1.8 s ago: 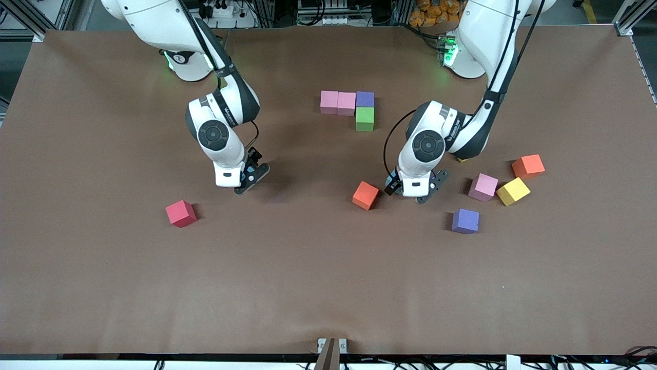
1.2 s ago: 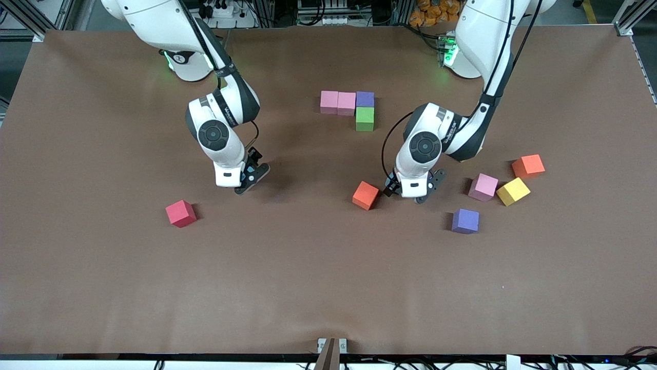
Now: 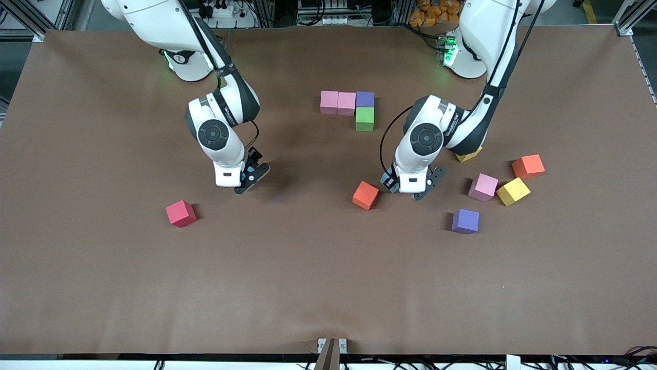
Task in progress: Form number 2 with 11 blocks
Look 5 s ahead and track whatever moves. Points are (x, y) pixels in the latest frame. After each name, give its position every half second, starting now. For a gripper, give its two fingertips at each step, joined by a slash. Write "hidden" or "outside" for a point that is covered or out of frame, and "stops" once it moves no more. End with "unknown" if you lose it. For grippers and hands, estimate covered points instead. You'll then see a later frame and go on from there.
robot's left gripper: (391, 183)/(401, 172) (376, 161)/(388, 153) (365, 151)/(379, 145) (358, 141)/(373, 138) stops

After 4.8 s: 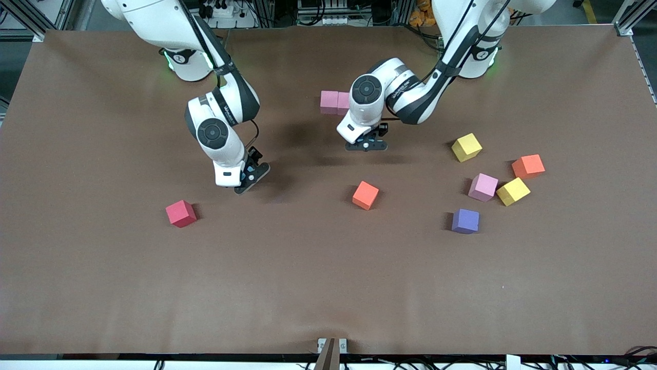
teal block: hidden hidden hidden hidden hidden (313, 145) (328, 143) (341, 139) (344, 136) stops
robot's left gripper: (357, 138)/(372, 137) (354, 136)/(371, 135) (348, 137)/(374, 135) (352, 143)/(379, 140) (370, 170)/(398, 162) (414, 203)/(441, 189) (422, 222)/(446, 204) (433, 227)/(455, 207) (461, 232)/(487, 218) (454, 223)/(484, 221) (457, 217)/(487, 221)
robot's right gripper: (235, 182)/(255, 164) (235, 182)/(255, 164) (233, 180)/(252, 163) (238, 178)/(249, 166) (272, 168)/(281, 156) (309, 148)/(313, 135) (331, 148)/(334, 135) (341, 143)/(344, 131) (343, 141)/(346, 128) (344, 140)/(347, 127) (346, 143)/(352, 120)

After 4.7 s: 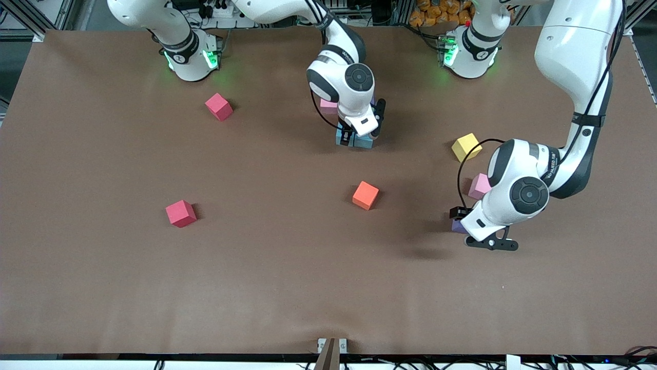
purple block: (465, 221) (465, 221) (465, 221) (466, 221) (466, 221) (464, 219) (447, 207) (415, 185) hidden (326, 139) (316, 133)
robot's left gripper: (458, 218)/(488, 221) (457, 218)/(486, 222) (458, 220)/(486, 224) (456, 220)/(484, 224) (459, 221)/(480, 224) (458, 223)/(475, 225) (443, 205)/(461, 206) (396, 180)/(414, 175) (346, 151)/(360, 141) (320, 141)/(329, 128) (313, 137)/(318, 123)
robot's right gripper: (345, 141)/(349, 124) (347, 144)/(353, 120) (341, 142)/(348, 118) (286, 185)/(303, 162) (214, 220)/(238, 202) (181, 227)/(207, 212) (166, 231)/(191, 217) (162, 231)/(186, 217) (162, 229)/(187, 214) stops

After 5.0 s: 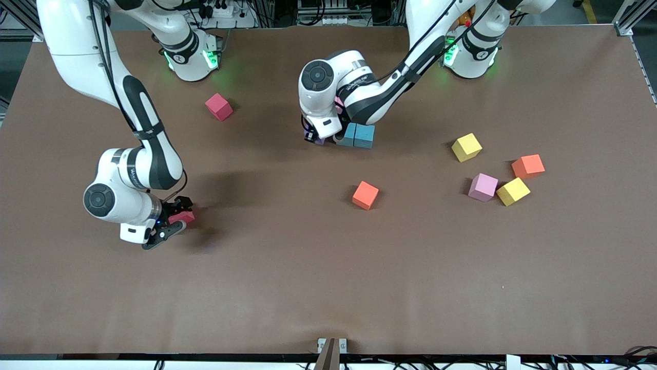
red block: (181, 215) (180, 216) (192, 216) (206, 214) (217, 208) (226, 202) (230, 200) (231, 200) (231, 200) (237, 197) (256, 187)
robot's left gripper: (313, 138)/(318, 124) (316, 137)/(319, 123) (319, 136)/(321, 122) (322, 136)/(324, 122) (321, 135)/(323, 121) (324, 136)/(325, 122) (325, 138)/(326, 124) (326, 139)/(326, 126) (326, 139)/(327, 125) (328, 145)/(330, 124) (324, 145)/(326, 122)
robot's right gripper: (165, 224)/(188, 209) (167, 223)/(188, 210) (175, 225)/(189, 216) (202, 219)/(216, 211) (210, 210)/(225, 202) (217, 206)/(232, 198) (223, 203)/(237, 196) (222, 204)/(237, 197) (222, 203)/(237, 196) (227, 200)/(242, 194) (248, 189)/(264, 184)

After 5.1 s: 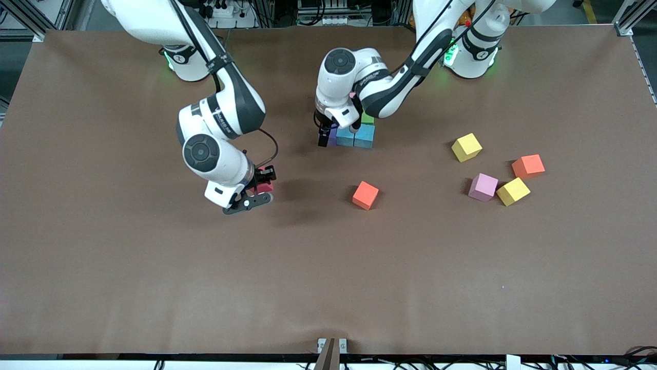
red block: (261, 185) (254, 184) (263, 181) (288, 170) (311, 161) (318, 163) (322, 160) (325, 158) (326, 153) stops
robot's left gripper: (322, 144)/(324, 121) (325, 146)/(328, 122) (349, 179)/(355, 155) (371, 207)/(383, 184) (400, 219)/(419, 197) (419, 224)/(440, 204) (432, 228)/(453, 209) (431, 226)/(454, 209) (426, 224)/(450, 207) (425, 224)/(450, 208) (412, 219)/(438, 205)
robot's right gripper: (252, 187)/(268, 182) (246, 186)/(262, 182) (254, 182)/(270, 178) (281, 168)/(297, 166) (306, 159)/(321, 159) (311, 161)/(325, 161) (313, 159)/(328, 159) (317, 157)/(332, 157) (319, 154)/(333, 154) (314, 154)/(339, 154) (310, 162)/(336, 161)

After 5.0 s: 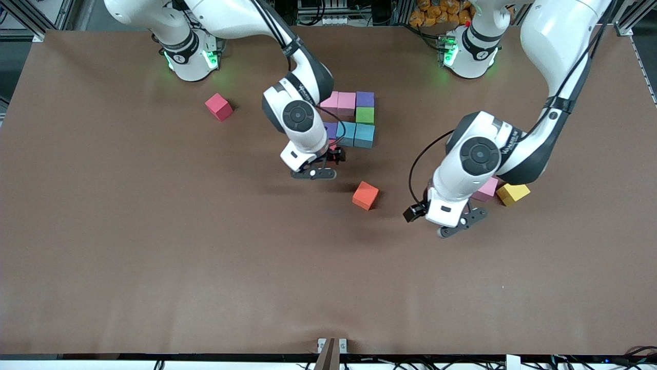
robot's left gripper: (411, 218)/(437, 205) (401, 219)/(428, 206) (394, 219)/(421, 207) (391, 217)/(417, 206) (381, 212)/(408, 203) (374, 209)/(399, 198) (366, 205)/(390, 191) (364, 204)/(388, 189) (363, 202)/(386, 187) (364, 205)/(384, 186) (362, 208)/(379, 187)
robot's right gripper: (308, 163)/(335, 162) (287, 178)/(316, 177) (278, 188)/(307, 187) (278, 188)/(307, 187) (270, 194)/(299, 192) (267, 194)/(296, 191) stops

